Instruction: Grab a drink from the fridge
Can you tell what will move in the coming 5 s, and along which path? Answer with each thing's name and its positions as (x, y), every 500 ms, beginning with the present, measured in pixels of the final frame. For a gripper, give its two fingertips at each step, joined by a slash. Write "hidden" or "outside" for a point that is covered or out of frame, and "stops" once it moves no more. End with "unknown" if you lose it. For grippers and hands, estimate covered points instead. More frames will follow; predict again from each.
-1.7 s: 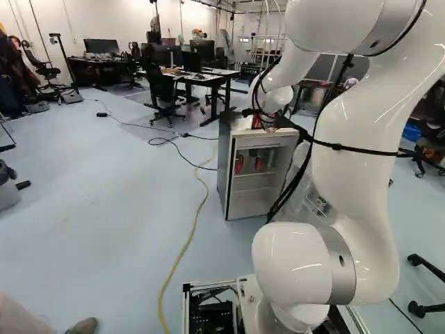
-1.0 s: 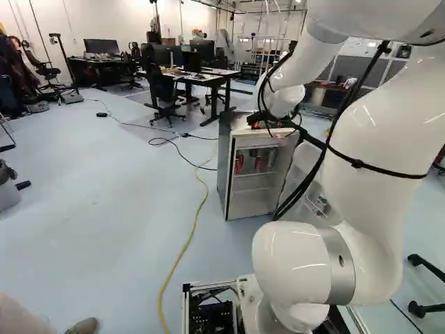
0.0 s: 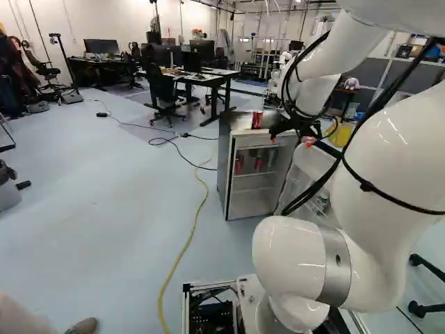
robot's right gripper: (274, 143)/(306, 147) (286, 145)/(320, 151) (298, 137)/(333, 144) (308, 135)/(343, 142) (318, 134)/(353, 142) (328, 136)/(364, 145) (336, 140)/(372, 150) (343, 145)/(379, 157) (350, 146)/(387, 158) (344, 143)/(377, 156) (340, 145)/(370, 160)

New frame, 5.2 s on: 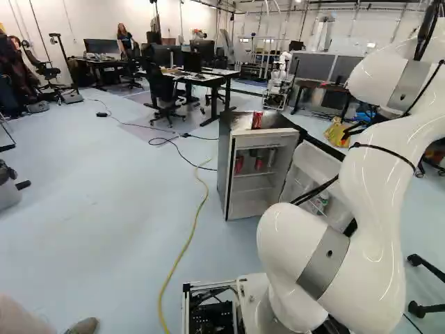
black mini fridge door: (321, 191) (321, 191) (321, 191) (321, 191) (321, 191) (320, 192) (319, 193) (316, 194) (311, 196) (303, 197) (295, 197)
robot's right gripper: (342, 147)/(371, 163) (344, 148)/(374, 163) (346, 149)/(376, 166) (344, 153)/(374, 170) (344, 155)/(373, 171) (342, 156)/(372, 173) (338, 157)/(367, 174) (332, 158)/(362, 176) (326, 159)/(356, 177) (319, 160)/(350, 177) (312, 161)/(342, 177)

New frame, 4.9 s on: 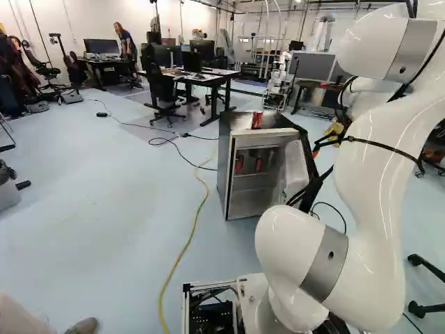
black mini fridge door: (296, 198) (288, 196) (281, 195) (276, 194) (273, 193) (273, 193) (273, 193) (273, 193) (272, 192) (271, 191) (269, 189)
robot's right gripper: (314, 161)/(344, 177) (306, 161)/(336, 177) (299, 162)/(329, 177) (293, 162)/(323, 177) (292, 163)/(322, 178) (294, 167)/(323, 181) (295, 167)/(324, 179) (295, 166)/(325, 177) (294, 165)/(324, 173) (292, 162)/(321, 168) (290, 159)/(318, 164)

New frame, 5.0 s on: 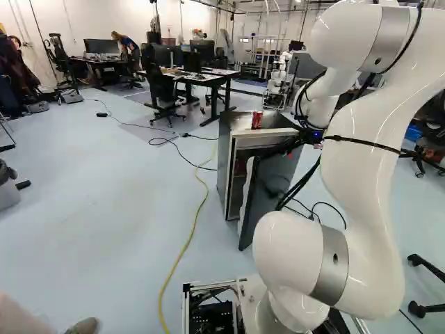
black mini fridge door: (269, 189) (267, 187) (265, 185) (264, 183) (264, 182) (263, 180) stops
robot's right gripper: (290, 159)/(318, 163) (287, 155)/(315, 158) (284, 153)/(311, 155) (280, 152)/(307, 153) (277, 150)/(303, 151) (274, 149)/(299, 150) (270, 149)/(296, 149) (268, 148)/(292, 148) (265, 147)/(290, 147) (266, 148)/(290, 149) (264, 151)/(290, 151)

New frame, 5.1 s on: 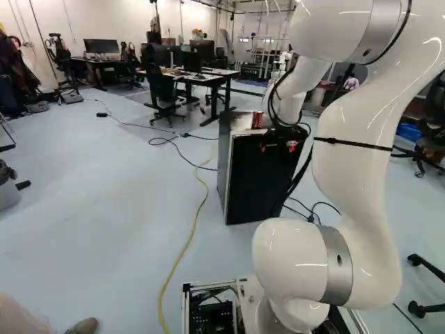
robot's right gripper: (264, 151)/(289, 151) (261, 150)/(286, 149) (260, 148)/(285, 147) (259, 146)/(284, 145) (259, 144)/(283, 143) (259, 144)/(283, 144) (257, 148)/(283, 148) (254, 144)/(281, 143) (251, 133)/(278, 132) (251, 119)/(278, 119) (253, 113)/(279, 114)

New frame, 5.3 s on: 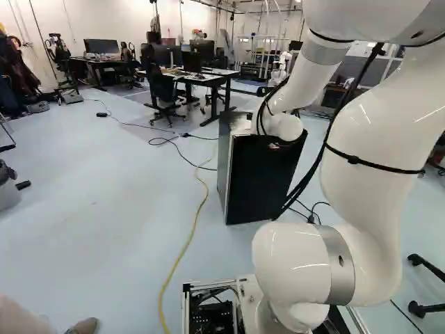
robot's right gripper: (252, 115)/(278, 116) (249, 120)/(274, 121) (247, 122)/(271, 123) (246, 119)/(269, 120) (246, 117)/(269, 118) (246, 117)/(269, 117) (247, 116)/(267, 117) (253, 116)/(260, 117) (254, 111)/(261, 111) stops

